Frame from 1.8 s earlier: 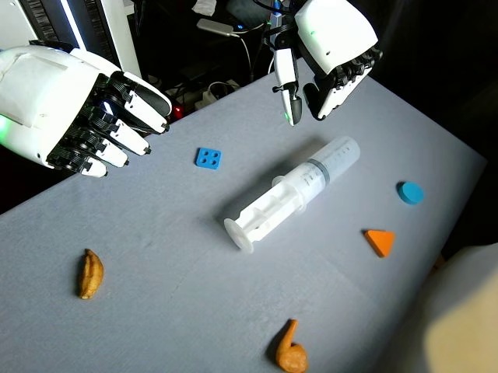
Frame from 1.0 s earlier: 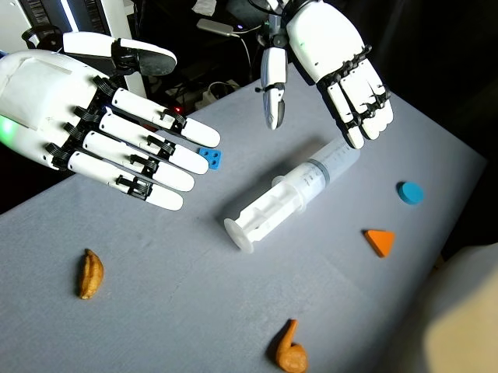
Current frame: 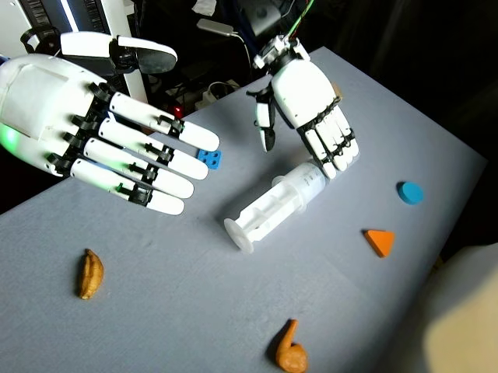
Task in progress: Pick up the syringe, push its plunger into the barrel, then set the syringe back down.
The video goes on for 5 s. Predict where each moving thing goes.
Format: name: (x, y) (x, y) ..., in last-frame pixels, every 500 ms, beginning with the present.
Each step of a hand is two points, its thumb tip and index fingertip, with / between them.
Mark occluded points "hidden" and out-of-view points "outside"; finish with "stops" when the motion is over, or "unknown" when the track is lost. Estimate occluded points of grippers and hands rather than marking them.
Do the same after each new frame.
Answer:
large clear plastic syringe: (293, 192) (293, 192) (293, 192) (293, 192) (293, 192) (291, 189) (288, 183) (284, 178) (282, 170) (275, 168) (279, 170)
left robot hand: (175, 59)/(217, 144) (174, 58)/(218, 142) (174, 58)/(217, 145) (175, 62)/(217, 149) (176, 65)/(216, 152) (173, 70)/(209, 166) (168, 74)/(196, 187) (163, 78)/(184, 208) (135, 127)/(135, 267) (167, 114)/(180, 242) (183, 142)/(188, 244)
right robot hand: (268, 151)/(331, 178) (272, 167)/(335, 190) (275, 176)/(335, 200) (276, 179)/(335, 204) (278, 181)/(335, 207) (277, 177)/(329, 206) (274, 168)/(320, 201) (271, 159)/(311, 196) (272, 150)/(312, 192) (265, 151)/(299, 193) (269, 153)/(302, 195)

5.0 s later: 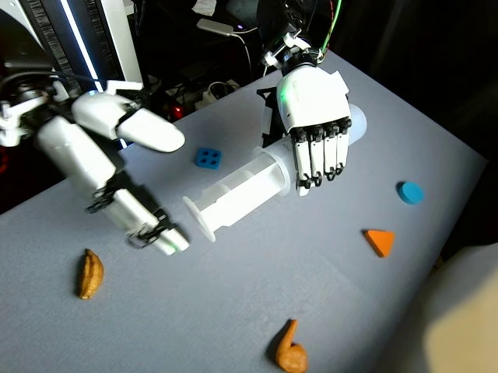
large clear plastic syringe: (279, 170) (282, 172) (293, 169) (306, 164) (316, 159) (316, 159) (314, 160) (312, 161) (301, 175) (293, 187) (291, 192)
left robot hand: (183, 142)/(188, 244) (205, 142)/(208, 239) (227, 138)/(229, 235) (248, 119)/(253, 219) (263, 100)/(274, 199) (256, 88)/(273, 190) (244, 77)/(265, 184) (232, 67)/(258, 178) (207, 90)/(238, 195) (191, 113)/(224, 209) (191, 119)/(223, 211)
right robot hand: (269, 153)/(302, 195) (271, 156)/(306, 198) (280, 156)/(316, 198) (284, 156)/(321, 197) (285, 155)/(323, 197) (282, 156)/(319, 198) (279, 157)/(314, 201) (275, 159)/(308, 203) (265, 175)/(296, 216) (258, 189)/(289, 228) (257, 194)/(287, 232)

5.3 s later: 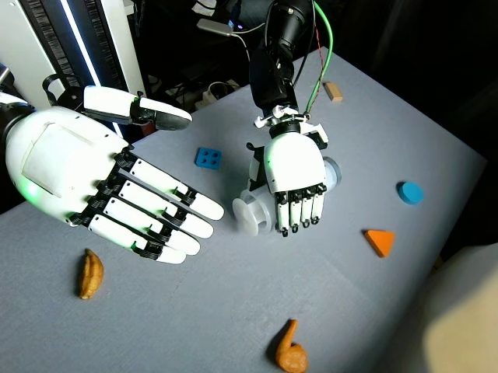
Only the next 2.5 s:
large clear plastic syringe: (287, 194) (284, 205) (280, 206) stops
left robot hand: (191, 120)/(223, 214) (191, 123)/(222, 218) (190, 125)/(221, 221) (190, 125)/(221, 220) (186, 140)/(202, 208) (179, 158)/(181, 194)
right robot hand: (254, 195)/(283, 233) (244, 204)/(288, 250) (251, 200)/(317, 243) (285, 179)/(373, 197) (297, 159)/(353, 167) (307, 149)/(330, 148)

